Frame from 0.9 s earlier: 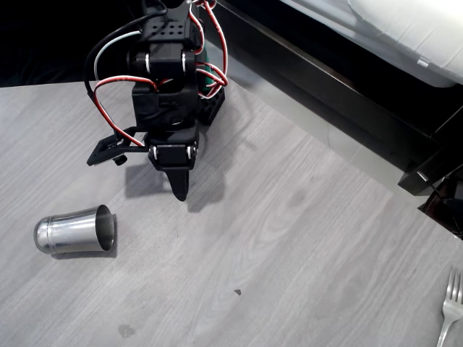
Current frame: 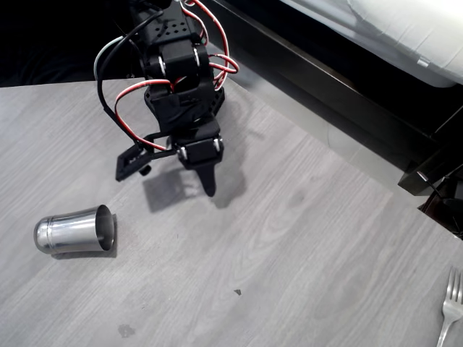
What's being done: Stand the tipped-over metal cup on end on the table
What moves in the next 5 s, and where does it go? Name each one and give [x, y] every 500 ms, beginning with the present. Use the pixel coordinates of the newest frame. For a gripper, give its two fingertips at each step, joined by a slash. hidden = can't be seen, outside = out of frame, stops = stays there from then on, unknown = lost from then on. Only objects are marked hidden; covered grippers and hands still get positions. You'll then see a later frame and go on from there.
metal cup: [75, 231] [75, 231] [75, 231] [75, 231] [75, 231] [75, 231] [65, 235] [54, 239] [92, 240] [116, 259] [114, 292]
gripper: [210, 196]/[210, 196] [167, 193]/[167, 193] [54, 192]/[54, 193] [41, 191]/[33, 224] [50, 212]/[44, 253] [58, 221]/[53, 263] [62, 229]/[59, 260] [51, 232]/[46, 258] [45, 260]/[59, 280] [90, 281]/[121, 289] [85, 319]/[117, 326]

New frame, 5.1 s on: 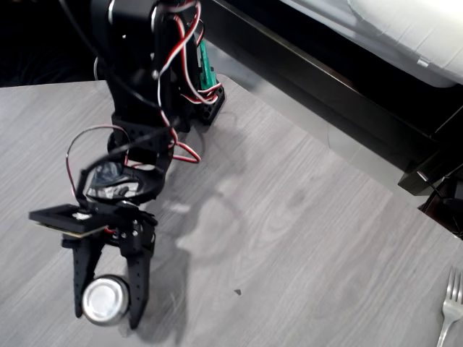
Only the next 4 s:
metal cup: [113, 299] [125, 306] [137, 313] stops
gripper: [82, 323]/[115, 331] [96, 332]/[128, 338] [108, 336]/[140, 342] [91, 329]/[140, 340] [161, 253]/[158, 264] [194, 210]/[194, 210] [190, 202]/[190, 202] [181, 200]/[181, 200] [180, 200]/[180, 201]

